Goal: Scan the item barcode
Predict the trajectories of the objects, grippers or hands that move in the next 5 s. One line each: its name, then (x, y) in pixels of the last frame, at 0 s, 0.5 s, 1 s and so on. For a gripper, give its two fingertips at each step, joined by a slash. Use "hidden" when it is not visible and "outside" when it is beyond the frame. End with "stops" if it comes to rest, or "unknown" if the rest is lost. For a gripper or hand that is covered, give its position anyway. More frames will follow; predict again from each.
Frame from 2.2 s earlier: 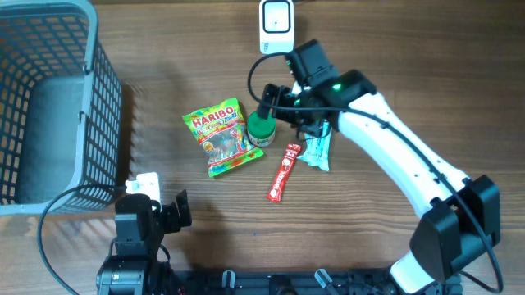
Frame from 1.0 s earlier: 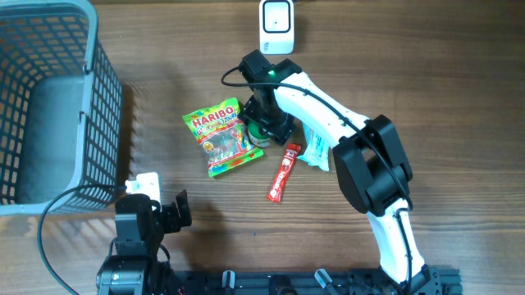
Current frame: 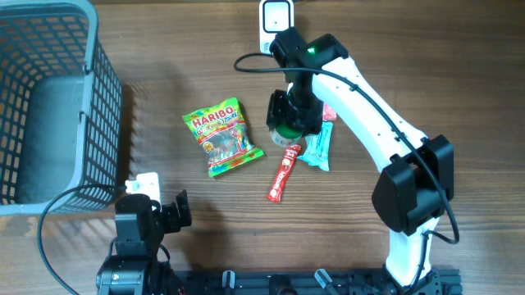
small jar with green lid: (287, 132) (286, 153) hidden hidden hidden hidden (450, 63) (484, 102) (518, 142) stops
robot's right gripper: (273, 130)/(299, 135) (271, 154)/(297, 154) (267, 150)/(293, 149) (279, 43)/(305, 39) (266, 5)/(292, 0) (275, 26)/(299, 20) (460, 54)/(485, 68) (513, 118)/outside outside (374, 62)/(415, 79) (306, 132)/(339, 134)

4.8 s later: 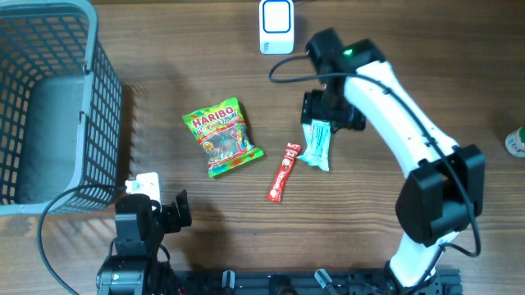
teal packet: (316, 144) (316, 144) (297, 143) (257, 126) (257, 100) (279, 18) (278, 7) (436, 43) (504, 105) (510, 109) (510, 109)
robot's right gripper: (313, 124)/(348, 128) (307, 146)/(331, 145) (292, 141)/(296, 141) (253, 124)/(254, 125) (263, 119)/(266, 119) (282, 9)/(285, 8) (282, 14)/(285, 13) (452, 35)/(457, 36) (508, 90)/outside (384, 62)/(418, 75) (314, 97)/(343, 97)

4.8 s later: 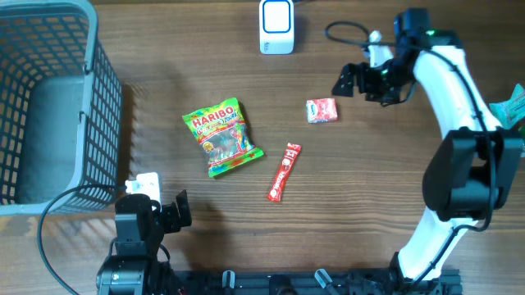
small pink packet: (321, 110) (321, 110) (320, 118) (314, 128) (303, 122) (293, 84) (286, 3) (295, 3) (303, 3) (412, 25) (452, 83)
robot's right gripper: (332, 93)/(363, 97) (314, 107)/(341, 108) (321, 111)/(328, 111) (319, 133)/(321, 134) (312, 127)/(314, 128) (297, 70)/(298, 70) outside (279, 2)/(281, 1) (286, 12)/(288, 12) (456, 40)/(459, 40) (481, 95)/(503, 108)

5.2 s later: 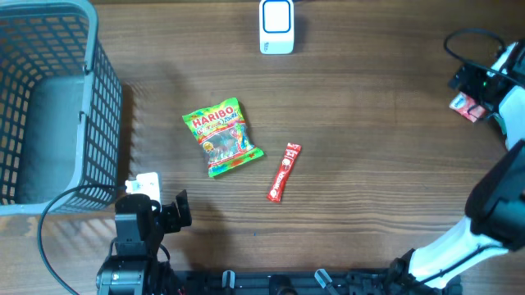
red stick sachet: (283, 172) (283, 172) (283, 172) (283, 172) (283, 172) (273, 155) (261, 134) (257, 119) (255, 111) (279, 112) (287, 66)
robot's right gripper: (456, 76)/(490, 96) (403, 82)/(438, 99) (414, 100)/(450, 113) (284, 150)/(309, 155) (276, 172)/(298, 179) (267, 176)/(267, 176) (261, 135)/(261, 135) (256, 115)/(256, 115) (256, 112)/(256, 112) (285, 116)/(286, 117) (288, 46)/(288, 46)

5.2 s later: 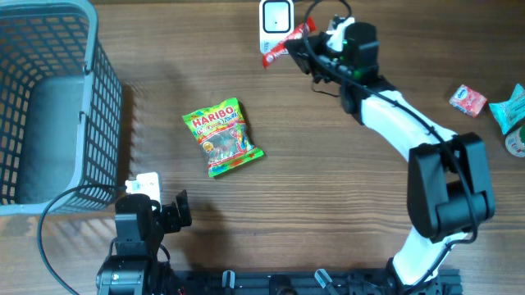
red stick sachet: (288, 43) (261, 28) (263, 33) (322, 63) (455, 124) (467, 146) stops
green Haribo candy bag: (222, 137) (222, 137) (222, 137) (222, 137) (222, 137) (222, 137) (222, 137) (222, 137) (231, 135) (266, 133) (301, 133)
robot's right gripper: (285, 43)/(285, 43) (259, 18)/(259, 19) (249, 34)/(249, 34) (329, 37)/(329, 37) (479, 115)/(479, 115) (491, 120)/(511, 152) (357, 62)/(393, 75) (218, 133)/(250, 115) (227, 137)/(238, 132) (276, 130)/(277, 130) (296, 135)/(297, 135)

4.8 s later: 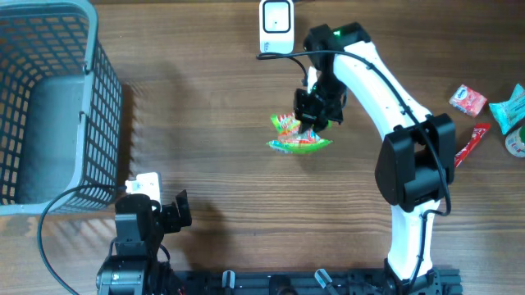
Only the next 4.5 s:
green Haribo candy bag: (299, 134) (310, 125) (324, 116) (328, 105) (322, 31) (295, 14) (322, 33) (421, 82) (446, 109) (450, 110)
robot's right gripper: (302, 137)/(303, 137) (302, 121)/(303, 121) (327, 126)/(328, 127) (332, 108)/(333, 109) (314, 17)/(315, 18) (297, 6)/(298, 6) (321, 29)/(322, 29) (450, 78)/(451, 79) (440, 96)/(472, 120) outside

